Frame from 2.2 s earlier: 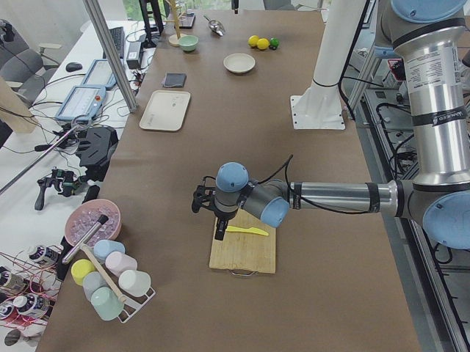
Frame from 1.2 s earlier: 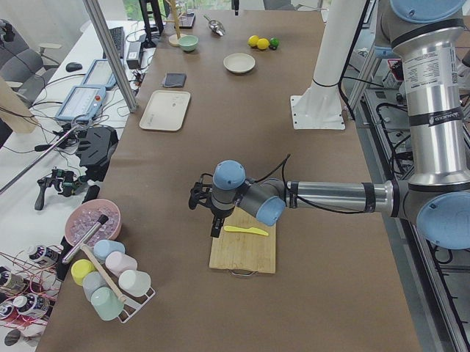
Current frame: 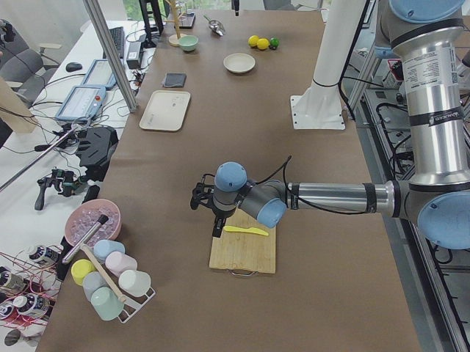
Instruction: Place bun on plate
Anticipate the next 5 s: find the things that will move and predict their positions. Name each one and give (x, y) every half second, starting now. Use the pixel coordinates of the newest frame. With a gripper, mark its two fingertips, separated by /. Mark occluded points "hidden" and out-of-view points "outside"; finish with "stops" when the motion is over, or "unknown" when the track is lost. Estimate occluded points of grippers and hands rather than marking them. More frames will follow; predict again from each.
round cream plate: (239, 63) (239, 63) (239, 63) (239, 63) (239, 63) (239, 63) (238, 64) (236, 66) (234, 67) (230, 70) (232, 84)
robot's left gripper: (217, 233)/(223, 211) (217, 225)/(224, 204) (217, 224)/(223, 201) (213, 220)/(219, 198) (214, 215)/(217, 194) (214, 211)/(216, 190) (215, 205)/(216, 184) (217, 203)/(218, 182) (221, 202)/(222, 182) (231, 205)/(231, 186) (235, 209)/(235, 192)
robot's right gripper: (237, 16)/(236, 10) (237, 16)/(237, 10) (236, 17)/(236, 11) (237, 17)/(235, 12) (237, 20)/(236, 16) (237, 34)/(237, 30) (237, 47)/(237, 43) (237, 56)/(236, 53) (236, 58)/(236, 57) (230, 62)/(230, 62) (234, 74)/(234, 74)

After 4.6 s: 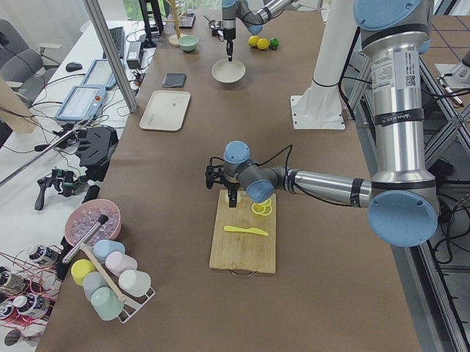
small pale bun: (232, 197) (232, 196) (229, 191) (227, 185) (228, 167) (232, 142) (235, 117) (241, 108) (246, 109) stops
round cream plate: (228, 70) (233, 86) (238, 95) (242, 104) (244, 108) stops
robot's left gripper: (232, 206)/(232, 188) (234, 208)/(235, 193) (233, 204)/(234, 196) (230, 193)/(230, 189) (227, 178)/(227, 174) (225, 144)/(224, 140) (234, 115)/(233, 111) (243, 109)/(243, 105) (246, 111)/(246, 107) (247, 112)/(245, 101) (232, 110)/(232, 97)
robot's right gripper: (230, 63)/(230, 63) (236, 77)/(236, 77) (244, 89)/(244, 89) (247, 95)/(247, 95) (245, 95)/(247, 93) (233, 81)/(236, 77) (227, 59)/(229, 55) (230, 44)/(230, 40) (232, 42)/(232, 37) stops

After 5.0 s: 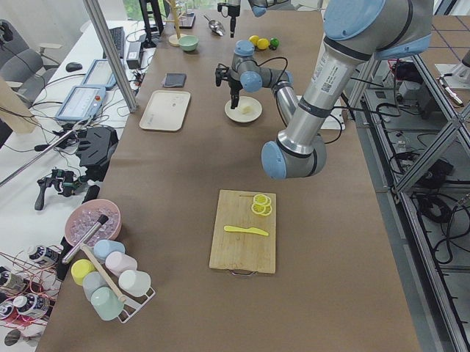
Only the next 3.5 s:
robot's left gripper: (232, 110)/(232, 97) (206, 150)/(212, 136) (203, 209)/(214, 190) (207, 230)/(218, 209) (208, 234)/(219, 211) stops
robot's right gripper: (231, 38)/(232, 34) (230, 27)/(230, 22) (231, 18)/(230, 13) stops

